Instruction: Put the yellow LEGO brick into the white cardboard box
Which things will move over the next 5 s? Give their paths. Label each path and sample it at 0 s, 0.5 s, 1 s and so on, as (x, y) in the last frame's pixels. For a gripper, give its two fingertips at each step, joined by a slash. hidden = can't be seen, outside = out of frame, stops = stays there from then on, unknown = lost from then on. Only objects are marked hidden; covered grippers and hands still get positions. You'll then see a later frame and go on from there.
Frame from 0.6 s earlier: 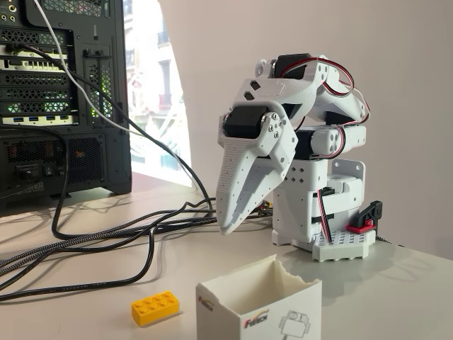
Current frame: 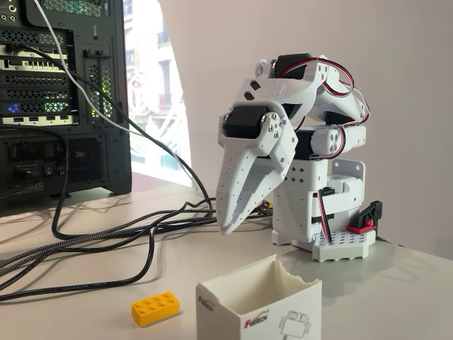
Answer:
yellow LEGO brick: (155, 308) (155, 308) (155, 308) (155, 308) (155, 308) (155, 308) (155, 308) (155, 308) (155, 308) (155, 312) (165, 315)
gripper: (222, 228)/(222, 228) (225, 225)/(225, 225) (220, 206)/(220, 206) (192, 197)/(192, 197) (160, 214)/(160, 214) (160, 240)/(148, 236) (161, 257)/(121, 238) (161, 296)/(120, 269) (175, 316)/(139, 288) (179, 328)/(162, 313) (189, 319)/(177, 311)

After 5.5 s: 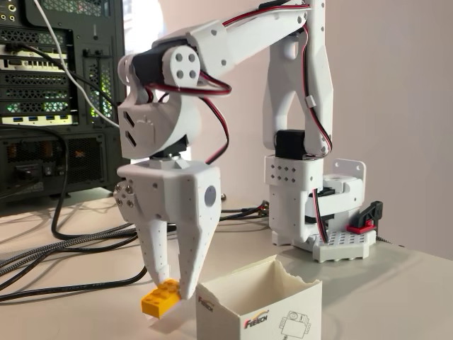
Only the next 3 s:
yellow LEGO brick: (162, 298) (166, 257) (203, 235) (247, 238) (271, 244) hidden hidden
gripper: (183, 299)/(168, 294) (175, 260)/(155, 258) (207, 240)/(186, 239) (244, 245)/(224, 242) (267, 253)/(247, 250) (268, 256)/(235, 252) (265, 249)/(245, 245)

